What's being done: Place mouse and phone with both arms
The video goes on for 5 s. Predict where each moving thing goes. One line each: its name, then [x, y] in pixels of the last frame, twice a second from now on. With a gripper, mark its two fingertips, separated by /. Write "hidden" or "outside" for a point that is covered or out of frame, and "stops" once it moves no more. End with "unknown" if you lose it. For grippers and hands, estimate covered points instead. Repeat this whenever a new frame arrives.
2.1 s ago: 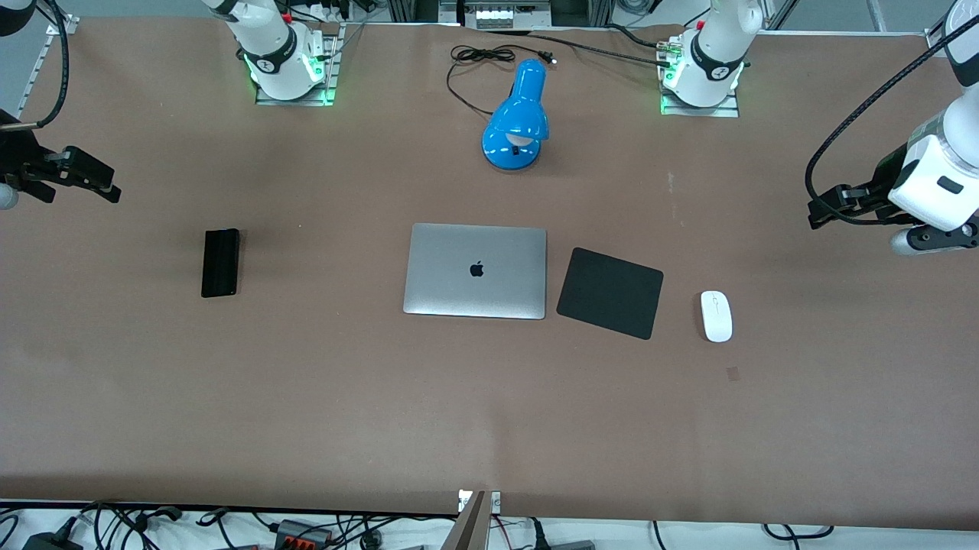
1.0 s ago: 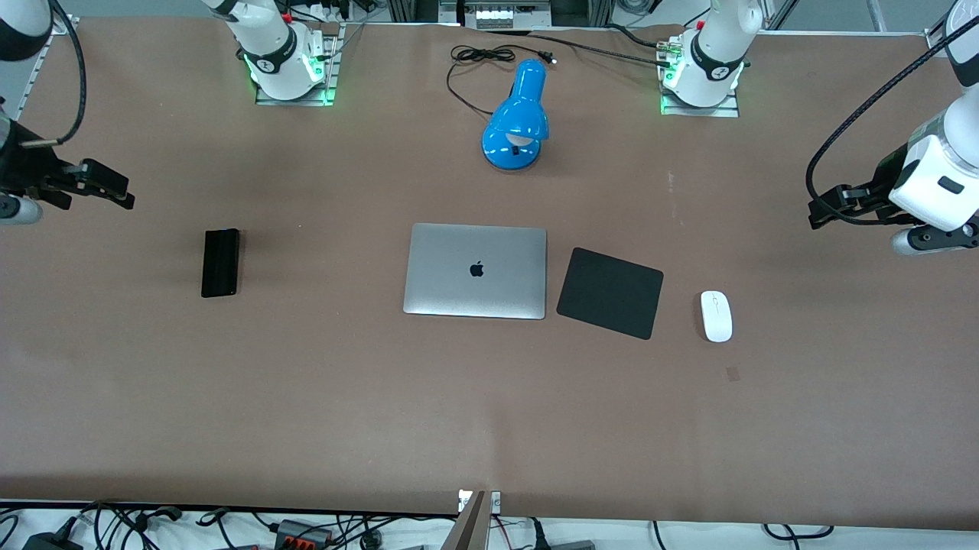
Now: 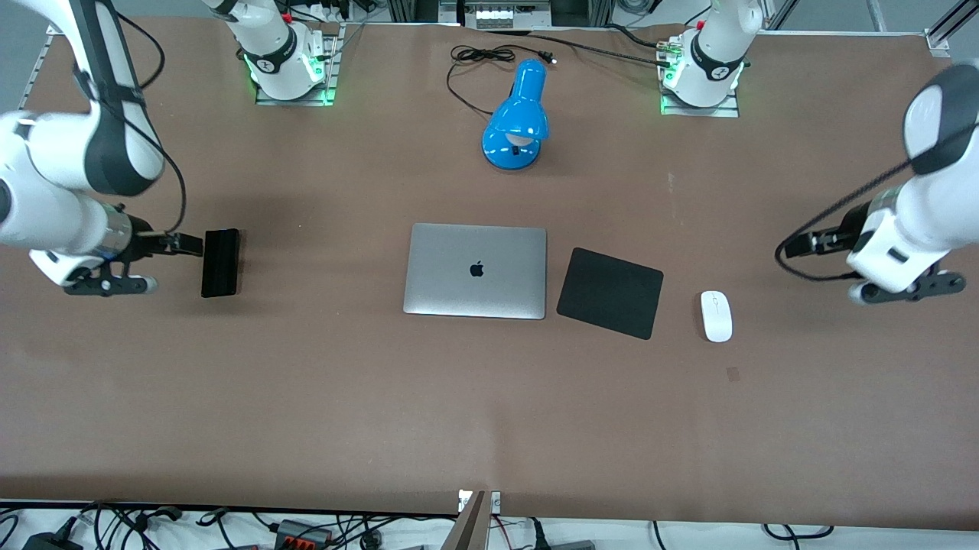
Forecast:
robot's left gripper: [787, 252]/[842, 244] [722, 306]/[767, 302] [701, 320]/[743, 317] [698, 319]/[739, 317] [699, 317]/[739, 316] [698, 317]/[738, 316] [696, 316]/[736, 315] [699, 315]/[731, 315] [701, 315]/[728, 315] [702, 316]/[728, 317] [688, 319]/[715, 320]
robot's right gripper: [152, 252]/[198, 252] [182, 267]/[223, 266] [189, 267]/[229, 266] [192, 266]/[231, 264] [196, 263]/[235, 261] [200, 262]/[238, 260] [199, 263]/[237, 261] [201, 263]/[239, 261] [205, 263]/[236, 261] [204, 262]/[235, 259] [206, 272]/[239, 266]

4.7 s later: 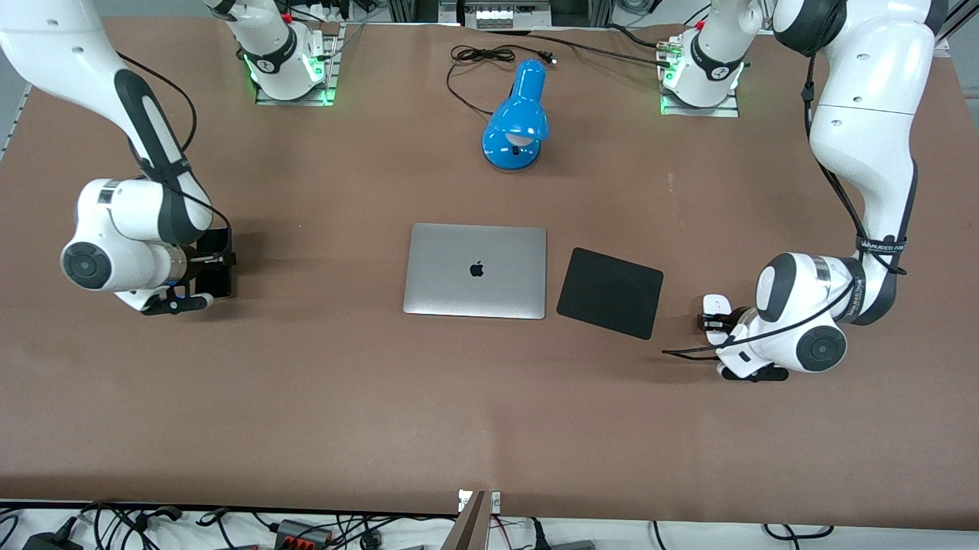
black phone: [214, 263] [243, 271] [309, 280] [345, 280] [357, 279] [369, 278] [374, 278] stops
white computer mouse: [717, 319] [698, 319] [662, 308] [618, 293] stops
robot's left gripper: [702, 318]/[728, 319] [684, 317]/[710, 318] [646, 306]/[672, 307] [602, 290]/[628, 293] [599, 291]/[624, 293] [608, 298]/[648, 299] [684, 275]/[732, 272] [753, 234]/[808, 227] [757, 234]/[813, 227] [745, 240]/[800, 234] [776, 241]/[831, 232]
robot's right gripper: [198, 264]/[230, 260] [227, 273]/[260, 268] [292, 278]/[324, 278] [327, 276]/[359, 278] [344, 278]/[375, 281] [353, 275]/[383, 278] [358, 275]/[388, 278] [362, 273]/[393, 276] [356, 275]/[394, 279] [316, 286]/[360, 290] [204, 282]/[259, 283]

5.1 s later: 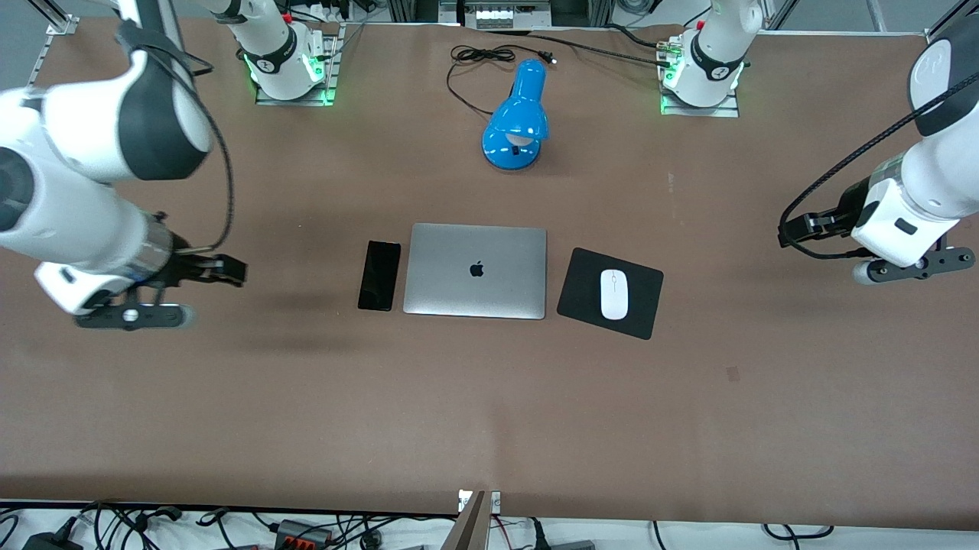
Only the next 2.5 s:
robot's right gripper: [181, 281]/[238, 281] [85, 277]/[143, 280] [44, 267]/[107, 269] [62, 234]/[123, 235] [74, 194]/[133, 195] [74, 192]/[132, 192]

